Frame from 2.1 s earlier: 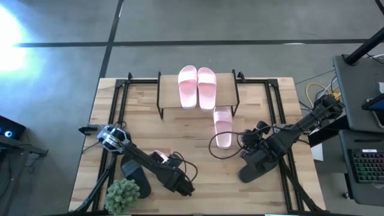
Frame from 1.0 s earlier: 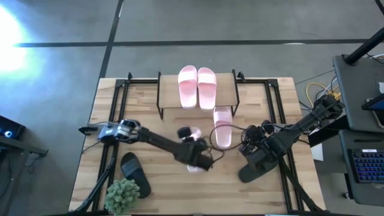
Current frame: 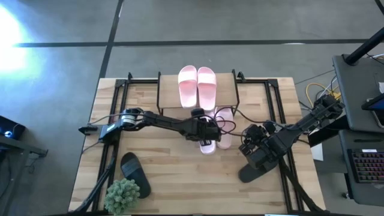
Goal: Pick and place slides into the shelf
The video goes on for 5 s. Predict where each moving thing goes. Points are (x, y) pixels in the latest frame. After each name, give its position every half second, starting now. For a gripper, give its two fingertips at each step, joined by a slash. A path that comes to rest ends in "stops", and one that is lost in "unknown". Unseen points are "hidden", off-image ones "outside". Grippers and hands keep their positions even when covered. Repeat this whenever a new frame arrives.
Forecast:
black slide: (136, 175) (136, 175) (136, 175) (136, 175) (136, 175) (136, 175) (141, 169) (163, 156) (166, 148) stops
robot's left gripper: (205, 121)/(206, 123) (199, 125)/(201, 131) (159, 154)/(160, 157) (138, 168)/(139, 170) (136, 165)/(140, 171) (134, 163)/(138, 170) (141, 161)/(141, 161) (164, 144)/(164, 144) (170, 136)/(170, 136) (170, 136)/(170, 137) (168, 135)/(169, 142)
robot's right gripper: (244, 135)/(249, 131) (244, 136)/(249, 131) (242, 141)/(246, 136) (241, 141)/(245, 135) (241, 141)/(245, 135) (241, 141)/(245, 135) (242, 140)/(246, 135) (242, 140)/(246, 135) (241, 140)/(245, 135) (243, 144)/(247, 139) (244, 147)/(247, 141)

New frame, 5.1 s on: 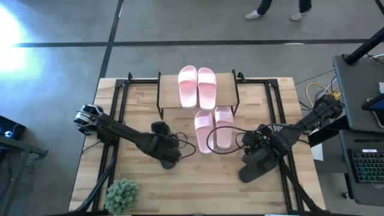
black slide: (260, 167) (260, 167) (260, 167) (260, 167) (256, 166) (240, 169) (206, 171) (192, 157) (181, 143) (182, 142) (183, 140)
robot's left gripper: (168, 135)/(170, 142) (174, 151)/(176, 159) (172, 154)/(174, 162) (168, 160)/(169, 168) (164, 161)/(166, 170) (152, 158)/(154, 166) (143, 162)/(146, 169) (143, 158)/(146, 164) (143, 155)/(147, 161) (144, 154)/(148, 160) (146, 151)/(150, 156)
robot's right gripper: (245, 147)/(248, 141) (265, 159)/(268, 153) (262, 162)/(265, 156) (258, 166)/(264, 160) (262, 161)/(266, 157) (242, 157)/(242, 157) (204, 156)/(204, 156) (189, 146)/(189, 146) (179, 133)/(179, 133) (184, 132)/(184, 131) (183, 135)/(185, 128)

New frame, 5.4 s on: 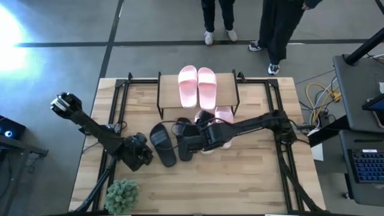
black slide: (163, 145) (165, 145) (168, 146) (170, 146) (170, 146) (169, 140) (169, 137) stops
robot's left gripper: (149, 150)/(153, 154) (147, 140)/(152, 142) (156, 138)/(161, 140) (155, 147)/(159, 151) (160, 173)/(162, 179) (168, 166)/(171, 172) (159, 164)/(163, 170) (152, 141)/(155, 143) (159, 136)/(159, 136) (163, 135)/(164, 135) (160, 145)/(160, 146)
robot's right gripper: (192, 130)/(194, 124) (199, 130)/(202, 124) (203, 129)/(205, 124) (204, 148)/(206, 143) (203, 145)/(205, 142) (203, 145)/(205, 142) (204, 149)/(205, 146) (202, 149)/(203, 146) (202, 149)/(203, 146) (203, 148)/(204, 146) (196, 164)/(197, 163)

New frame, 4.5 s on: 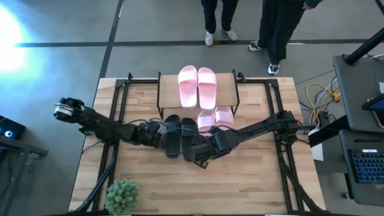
black slide: (190, 140) (190, 140) (190, 140) (190, 139) (189, 136) (189, 133) (189, 131) stops
robot's left gripper: (163, 135)/(164, 135) (160, 145)/(160, 146) (158, 156)/(158, 156) (159, 155)/(159, 156) (160, 155)/(160, 155) (160, 147)/(160, 147) (166, 140)/(166, 140) (166, 136)/(166, 136) (161, 140)/(161, 141) (156, 117)/(156, 117) (156, 111)/(156, 112)
robot's right gripper: (203, 148)/(204, 146) (196, 164)/(197, 163) (193, 170)/(193, 170) (192, 167)/(192, 167) (190, 161)/(190, 161) (188, 155)/(188, 155) (188, 154)/(188, 154) (189, 153)/(189, 153) (185, 159)/(185, 159) (180, 160)/(180, 160) (177, 161)/(177, 161)

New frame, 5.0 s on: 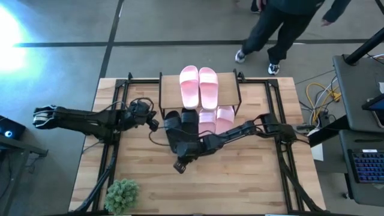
pink slide with striped strap: (207, 129) (207, 126) (206, 123) (206, 121) (206, 121) (206, 121) (204, 119) (201, 117) stops
pink slide with striped strap: (224, 124) (224, 123) (223, 122) (223, 121) (223, 121) (223, 121) (221, 120) (217, 117) (217, 117) (217, 117) (219, 113)
black slide: (174, 132) (174, 127) (174, 122) (173, 119) (173, 119) (173, 119) (172, 118) (169, 117) stops
black slide: (190, 128) (190, 123) (190, 118) (190, 115) (190, 115) (190, 115) (188, 114) (185, 112) stops
robot's left gripper: (156, 111)/(156, 112) (156, 111)/(156, 112) (155, 113)/(156, 113) (157, 116)/(157, 116) (159, 120)/(159, 120) (162, 124)/(162, 124) (164, 130)/(164, 130) stops
robot's right gripper: (177, 161)/(177, 161) (176, 151)/(176, 151) (176, 139)/(176, 139) (183, 151)/(183, 151) (211, 144)/(211, 144) (236, 144)/(236, 144) (235, 125)/(235, 125) (228, 118)/(228, 118) (231, 126)/(231, 126) (213, 139)/(213, 139) (209, 138)/(209, 138)

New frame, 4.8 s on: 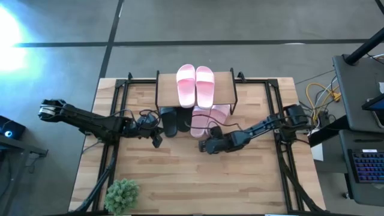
pink slide with striped strap: (200, 117) (200, 117) (200, 117) (202, 111) (203, 106) stops
pink slide with striped strap: (218, 115) (220, 110) stops
black slide: (169, 117) (169, 117) (169, 117) (169, 116) (169, 115) (169, 115) (170, 115) (170, 111) (170, 106) (170, 104) (170, 103)
robot's left gripper: (165, 130)/(165, 130) (165, 130)/(165, 130) (165, 130)/(165, 130) (165, 130)/(165, 130) (163, 134)/(163, 134) (164, 130)/(165, 130) (164, 118)/(164, 118) (155, 125)/(155, 125) (152, 115)/(152, 115) (152, 116)/(152, 116) (149, 108)/(149, 108)
robot's right gripper: (206, 142)/(206, 142) (221, 130)/(221, 130) (201, 140)/(201, 140) (200, 131)/(200, 131) (198, 134)/(198, 134) (194, 143)/(194, 143) (185, 140)/(185, 140) (177, 147)/(177, 147) (170, 135)/(170, 135) (168, 123)/(168, 123) (169, 128)/(169, 128)

